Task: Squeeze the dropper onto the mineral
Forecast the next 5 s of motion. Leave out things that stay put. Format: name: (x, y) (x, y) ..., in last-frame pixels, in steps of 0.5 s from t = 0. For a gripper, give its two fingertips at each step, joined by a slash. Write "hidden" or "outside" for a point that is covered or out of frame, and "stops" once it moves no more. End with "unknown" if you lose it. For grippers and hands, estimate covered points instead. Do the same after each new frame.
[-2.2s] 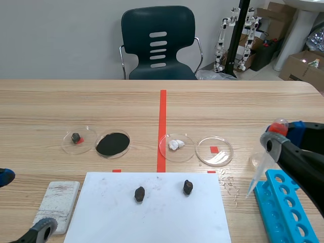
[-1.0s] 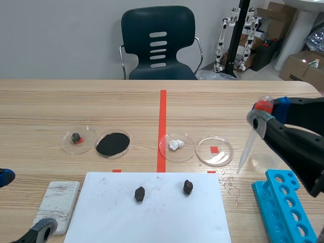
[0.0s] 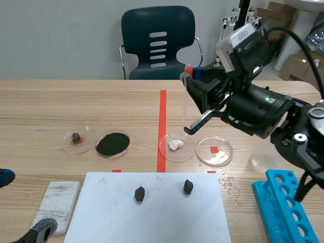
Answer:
clear plastic dropper with red band: (186, 90) (176, 103) (177, 110) stops
robot's right gripper: (186, 75)/(189, 73) (174, 87)/(177, 85) (177, 96)/(179, 95) (177, 98)/(180, 96) (177, 96)/(180, 95) stops

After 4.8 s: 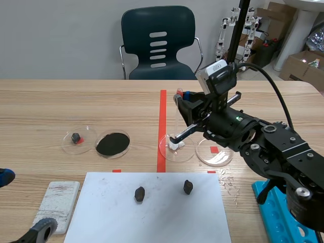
clear plastic dropper with red band: (178, 110) (178, 110) (179, 110) (180, 110) (181, 109) (181, 107) (181, 107) (187, 90) (230, 120) (257, 149) (264, 171)
robot's right gripper: (179, 96)/(180, 95) (179, 96)/(180, 95) (179, 96)/(180, 95) (179, 96)/(180, 95) (183, 92)/(183, 91) (182, 92)/(183, 92) (183, 92)/(183, 91) (189, 72)/(190, 71) (233, 100)/(234, 99) (269, 130)/(270, 129) (273, 161)/(274, 159)

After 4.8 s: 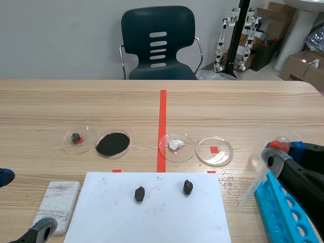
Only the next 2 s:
clear plastic dropper with red band: (263, 169) (264, 174) (265, 179) stops
robot's right gripper: (272, 150)/(274, 149) (273, 163)/(274, 161) stops

